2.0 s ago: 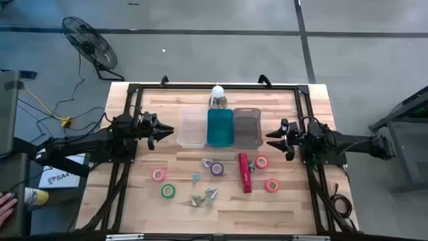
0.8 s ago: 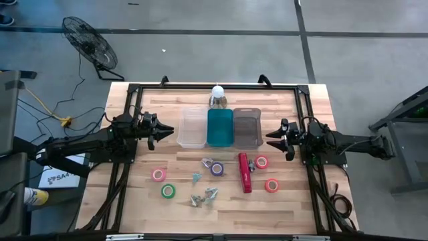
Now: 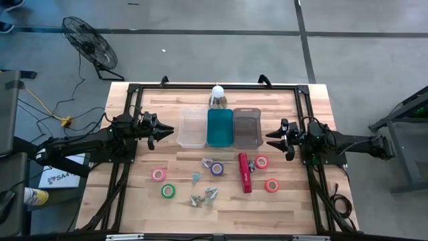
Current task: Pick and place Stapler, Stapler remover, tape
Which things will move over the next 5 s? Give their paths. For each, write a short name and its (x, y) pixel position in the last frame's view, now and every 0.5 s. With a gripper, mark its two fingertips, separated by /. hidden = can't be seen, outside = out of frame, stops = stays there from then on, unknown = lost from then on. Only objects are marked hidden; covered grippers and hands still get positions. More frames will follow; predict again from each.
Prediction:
robot's right gripper: (266, 143)/(265, 136) (266, 143)/(265, 136) (266, 143)/(265, 136) (266, 142)/(265, 137) (268, 141)/(268, 135) (266, 138)/(266, 134) (268, 143)/(272, 141) (270, 153)/(275, 150) (266, 160)/(273, 156) (263, 162)/(272, 157) (269, 168)/(278, 163)

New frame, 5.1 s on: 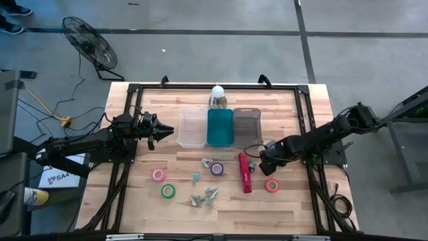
dark pink tape roll: hidden hidden hidden hidden hidden hidden (261, 156) (246, 146) (230, 135) hidden hidden
robot's right gripper: (271, 169)/(280, 163) (274, 168)/(279, 164) (275, 167)/(278, 165) (276, 166)/(277, 165) (275, 166)/(276, 165) (270, 162)/(271, 162) (263, 154)/(264, 154) (253, 143)/(254, 142) (233, 132)/(233, 130) (225, 130)/(225, 129) (227, 133)/(228, 131)

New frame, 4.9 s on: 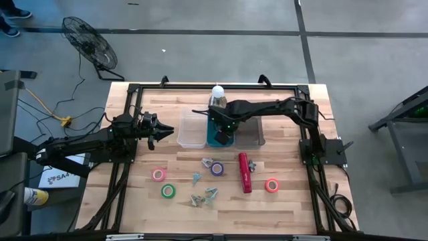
robot's right gripper: (227, 132)/(228, 130) (226, 135)/(229, 131) (226, 134)/(228, 131) (226, 137)/(230, 131) (228, 137)/(233, 130) (243, 149)/(247, 140) (266, 170)/(270, 162) (270, 189)/(275, 182) (266, 193)/(271, 186) (265, 192)/(271, 186) (268, 190)/(271, 186)

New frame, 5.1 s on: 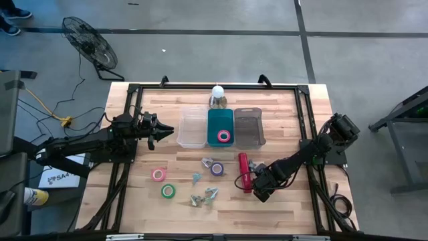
orange-red tape roll: hidden hidden (255, 161) hidden hidden (224, 133) stops
robot's right gripper: (268, 189)/(270, 187) (266, 187)/(267, 186) (256, 166)/(256, 165) (237, 146)/(237, 145) (219, 134)/(220, 133) (220, 136)/(221, 135) (221, 140)/(222, 138) (220, 140)/(221, 139) (220, 141)/(221, 139) (219, 142)/(222, 138) (221, 138)/(225, 133)

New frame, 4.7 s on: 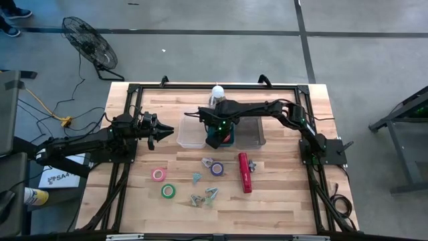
robot's right gripper: (220, 140)/(223, 136) (220, 140)/(226, 134) (219, 138)/(224, 131) (220, 153)/(222, 145) (221, 165)/(223, 156) (219, 166)/(225, 158) (220, 168)/(226, 161) (220, 169)/(224, 164) (221, 168)/(222, 166) (222, 165)/(223, 164) (223, 148)/(224, 147)

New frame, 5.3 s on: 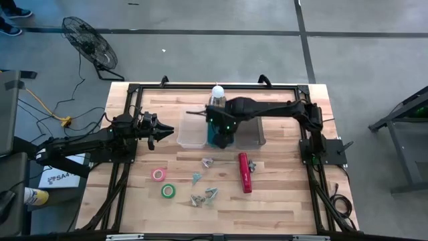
robot's right gripper: (224, 134)/(225, 133) (225, 116)/(226, 115) (225, 118)/(226, 117) (226, 120)/(227, 119) (226, 121)/(228, 118) (225, 121)/(229, 116) (221, 125)/(225, 119) (226, 147)/(229, 140) (235, 160)/(242, 154) (243, 169)/(256, 162) (242, 180)/(255, 176)

